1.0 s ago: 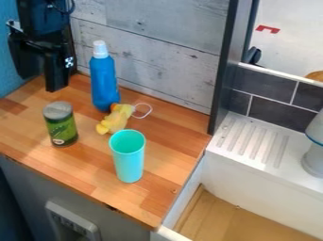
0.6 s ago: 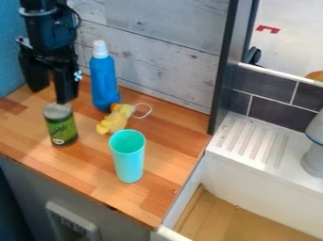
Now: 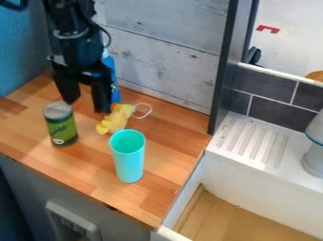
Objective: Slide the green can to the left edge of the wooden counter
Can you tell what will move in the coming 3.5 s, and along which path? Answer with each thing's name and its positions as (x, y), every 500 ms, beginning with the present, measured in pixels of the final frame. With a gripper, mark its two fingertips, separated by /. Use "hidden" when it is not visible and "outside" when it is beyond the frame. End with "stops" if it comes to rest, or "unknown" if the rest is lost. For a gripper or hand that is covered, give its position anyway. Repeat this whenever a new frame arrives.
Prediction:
green can: (61, 124) (61, 124) (53, 123) (28, 118) (15, 114) (12, 113) stops
black robot gripper: (73, 102)/(100, 112) (79, 117)/(105, 125) (66, 122)/(92, 129) (38, 117)/(63, 126) (21, 107)/(44, 118) (19, 99)/(42, 110) (70, 80)/(94, 94) (93, 93)/(115, 106)

